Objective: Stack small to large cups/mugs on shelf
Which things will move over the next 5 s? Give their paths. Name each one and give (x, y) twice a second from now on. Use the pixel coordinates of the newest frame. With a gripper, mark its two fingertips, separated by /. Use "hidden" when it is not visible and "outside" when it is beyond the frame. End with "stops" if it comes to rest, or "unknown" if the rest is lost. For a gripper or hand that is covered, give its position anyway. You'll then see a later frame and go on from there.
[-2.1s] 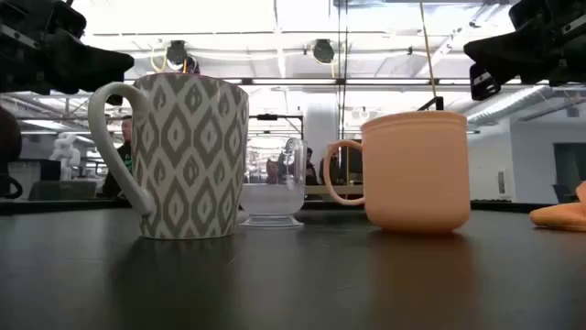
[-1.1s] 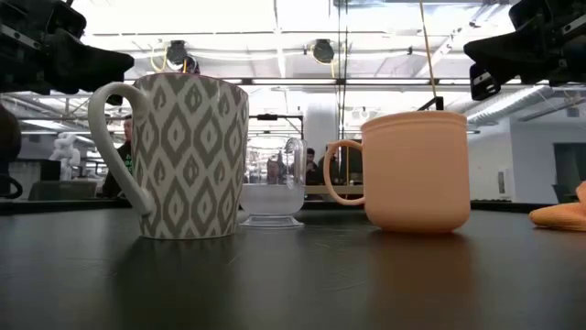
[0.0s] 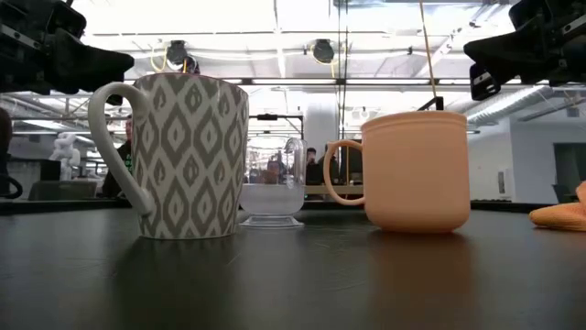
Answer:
left gripper: (134, 61)/(117, 103) (134, 61)/(117, 103) (134, 61)/(117, 103) (134, 61)/(117, 103) (134, 61)/(117, 103) (134, 61)/(117, 103) (134, 61)/(117, 103) (134, 61)/(117, 103) (134, 61)/(117, 103) (133, 44)/(118, 93) (132, 26)/(118, 83)

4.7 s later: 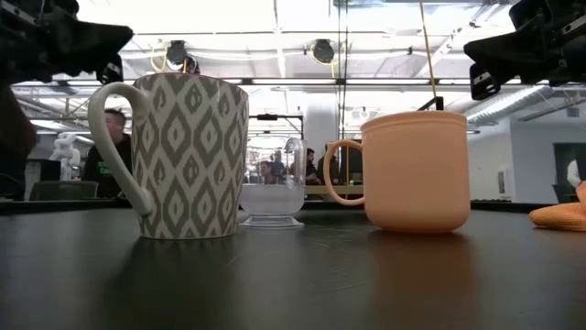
left gripper: (133, 32)/(118, 86) (131, 22)/(118, 82) (131, 25)/(117, 85) (130, 23)/(118, 85) (141, 8)/(134, 67) (155, 0)/(150, 52) (167, 0)/(162, 45) (181, 0)/(177, 38) (197, 0)/(194, 31) (212, 0)/(208, 34) (207, 0)/(196, 29)

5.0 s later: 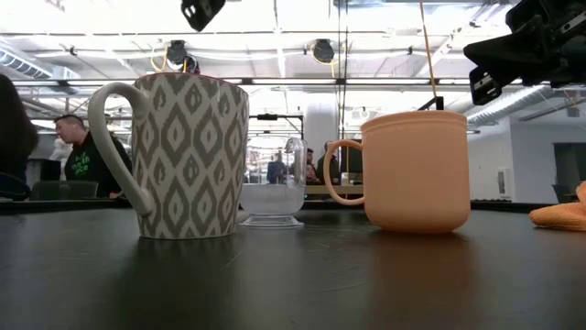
left gripper: (207, 0)/(196, 29) (209, 0)/(214, 25) (199, 40)/(225, 28) (196, 55)/(221, 41) (193, 69)/(216, 54) (196, 75)/(216, 59) (219, 57)/(229, 39) (215, 75)/(225, 44) (212, 91)/(223, 50) (208, 98)/(224, 62) (200, 105)/(224, 71)

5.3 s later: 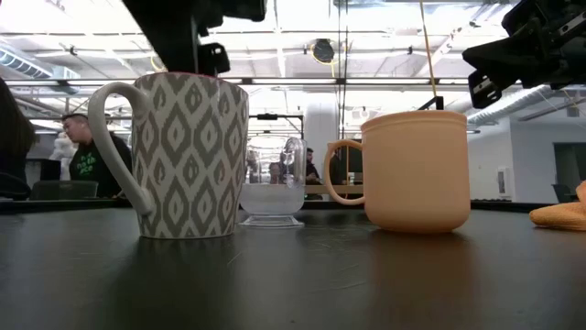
grey diamond-patterned mug: (181, 154) (181, 154) (181, 154) (181, 153) (179, 153) (179, 144) (180, 119) (180, 101) (180, 82) (190, 77) (202, 86)
left gripper: (190, 108)/(223, 75) (188, 117)/(221, 90) (194, 116)/(220, 93) (199, 114)/(216, 100) (201, 112)/(213, 105) (200, 105)/(209, 100) (196, 83)/(204, 79) (194, 67)/(202, 64) (194, 51)/(202, 48) (201, 49)/(208, 47) (207, 62)/(214, 60)

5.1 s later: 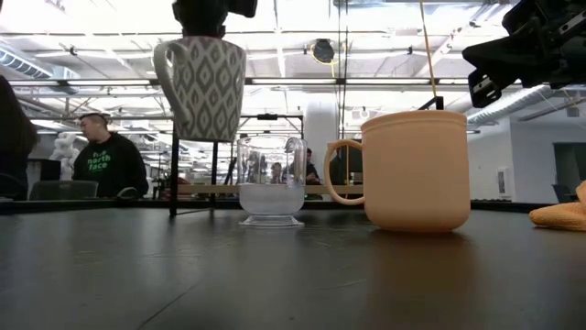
grey diamond-patterned mug: (204, 88) (213, 99) (223, 110) (230, 120) (233, 130) (237, 140) (239, 145) (239, 147) (237, 148) stops
left gripper: (208, 65)/(215, 63) (212, 79)/(219, 77) (217, 93)/(223, 91) (222, 106)/(227, 104) (227, 115)/(233, 113) (232, 125)/(238, 123) (234, 129)/(240, 127) (234, 130)/(240, 128) (232, 133)/(237, 131) stops

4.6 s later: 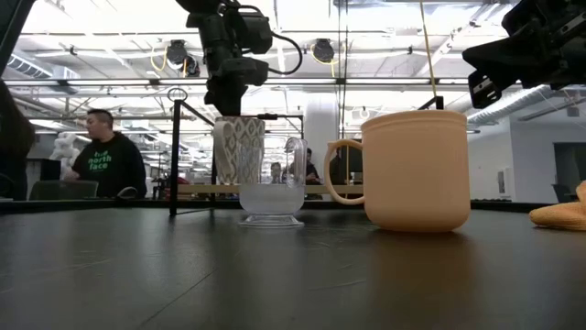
left gripper: (233, 133)/(239, 131) (233, 136)/(239, 134) (233, 136)/(239, 134) (234, 136)/(239, 135) (234, 138)/(240, 136) (233, 138)/(243, 135) (232, 139)/(247, 134) (230, 140)/(249, 134) (235, 129)/(252, 121) (242, 97)/(253, 88) (234, 62)/(242, 55)

